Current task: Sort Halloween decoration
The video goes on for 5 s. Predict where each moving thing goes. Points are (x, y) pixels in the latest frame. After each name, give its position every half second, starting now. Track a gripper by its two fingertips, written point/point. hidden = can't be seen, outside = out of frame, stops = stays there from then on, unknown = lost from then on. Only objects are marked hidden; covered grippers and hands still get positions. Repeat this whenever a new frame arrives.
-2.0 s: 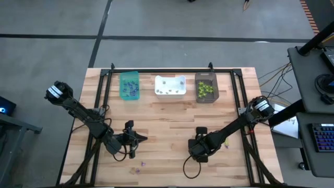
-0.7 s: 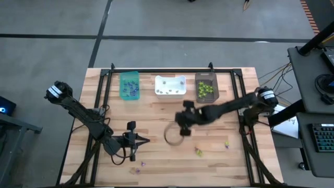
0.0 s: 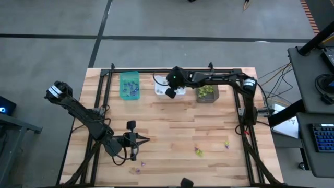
small purple decoration: (143, 164) (143, 164) hidden hidden hidden hidden hidden hidden hidden (155, 168) (158, 169)
robot's left gripper: (150, 139)/(150, 139) (150, 139)/(150, 139) (149, 148)/(149, 148) (147, 157)/(147, 158) (143, 159)/(143, 164) (143, 160)/(143, 167) (144, 161)/(144, 166) (143, 161)/(143, 165) (142, 161)/(142, 161) (143, 159)/(143, 159) (149, 167)/(149, 167)
robot's right gripper: (168, 84)/(169, 83) (168, 85)/(169, 83) (168, 88)/(170, 86) (177, 114)/(177, 111) (184, 132)/(184, 130) stops

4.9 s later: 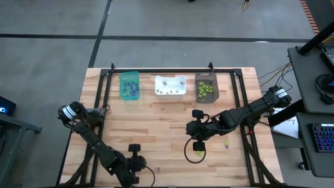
small purple decoration: (158, 169) (158, 169) (158, 169) (158, 169) (158, 169) (160, 164) stops
robot's left gripper: (146, 162)/(146, 162) (151, 167)/(151, 167) (152, 167)/(152, 167) (158, 173)/(158, 173) (158, 174)/(158, 174) (158, 164)/(158, 164) (155, 163)/(155, 163) (148, 159)/(148, 159) (144, 156)/(144, 156) stops
robot's right gripper: (186, 133)/(186, 131) (182, 140)/(181, 137) (175, 151)/(175, 148) (170, 165)/(169, 163) (172, 173)/(171, 171) (171, 170)/(171, 169) (169, 164)/(169, 161) (163, 165)/(162, 156) (159, 165)/(158, 157) stops

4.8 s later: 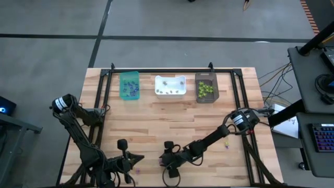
small purple decoration: (160, 162) (160, 162) (160, 162) (159, 162) (154, 151) hidden hidden hidden hidden (133, 84) (133, 84)
robot's left gripper: (144, 156)/(144, 156) (144, 156)/(144, 156) (144, 156)/(144, 156) (144, 156)/(144, 156) (141, 153)/(141, 153) (132, 133)/(132, 133) (130, 125)/(130, 125) (129, 124)/(129, 124) (129, 123)/(129, 123) (129, 123)/(129, 123) (131, 127)/(131, 127)
robot's right gripper: (160, 165)/(159, 158) (160, 163)/(160, 160) (160, 162)/(160, 161) (159, 162)/(159, 161) (155, 154)/(155, 152) (145, 123)/(145, 122) (138, 90)/(138, 89) (133, 80)/(133, 79) (133, 77)/(133, 76) (132, 81)/(133, 78) (140, 86)/(141, 82)

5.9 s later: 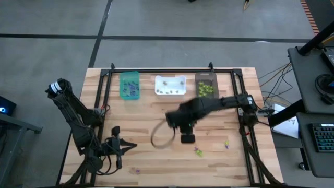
small purple decoration: (138, 171) (138, 171) (138, 171) (138, 171) hidden hidden hidden hidden (142, 157) hidden hidden
robot's left gripper: (137, 145)/(137, 145) (140, 158)/(140, 158) (137, 170)/(137, 173) (137, 172)/(137, 176) (137, 170)/(137, 174) (137, 168)/(137, 171) (137, 169)/(137, 169) (138, 163)/(138, 163) (143, 150)/(143, 150) (138, 114)/(138, 114) (128, 88)/(128, 88)
robot's right gripper: (184, 130)/(183, 127) (195, 149)/(194, 146) (201, 153)/(201, 151) (200, 154)/(200, 152) (199, 156)/(199, 153) (199, 156)/(198, 153) (198, 156)/(198, 154) (195, 156)/(195, 153) (191, 156)/(191, 153) (190, 156)/(190, 153) (189, 153)/(189, 151)

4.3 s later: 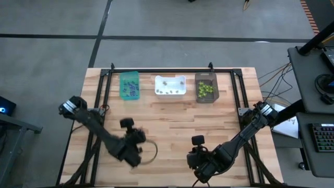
robot's left gripper: (141, 129)/(141, 129) (130, 94)/(130, 94) (123, 81)/(123, 81) (126, 79)/(126, 79) (125, 79)/(126, 80) (130, 78)/(132, 80) (145, 91)/(146, 93) (154, 116)/(155, 119) (160, 129)/(160, 132) stops
robot's right gripper: (190, 156)/(190, 153) (190, 155)/(189, 152) (187, 150)/(187, 148) (187, 150)/(187, 147) (187, 150)/(187, 147) (187, 149)/(187, 147) (189, 147)/(190, 144) (195, 148)/(195, 145) (201, 149)/(202, 148) (202, 150)/(202, 150) (200, 152)/(202, 150)

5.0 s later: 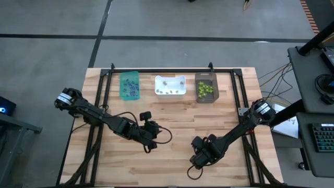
robot's left gripper: (161, 127)/(162, 130) (161, 127)/(162, 130) (161, 127)/(162, 130) (161, 126)/(162, 129) (161, 126)/(162, 129) (161, 126)/(162, 129) (161, 125)/(162, 128) (159, 131)/(159, 134) (153, 127)/(154, 130) stops
robot's right gripper: (200, 152)/(202, 150) (201, 151)/(205, 147) (202, 150)/(205, 147) (205, 148)/(208, 144) (203, 150)/(206, 146) (204, 148)/(206, 147) (206, 146)/(206, 146) (200, 134)/(200, 134) (175, 112)/(175, 112) (170, 83)/(171, 82) (171, 83)/(171, 83)

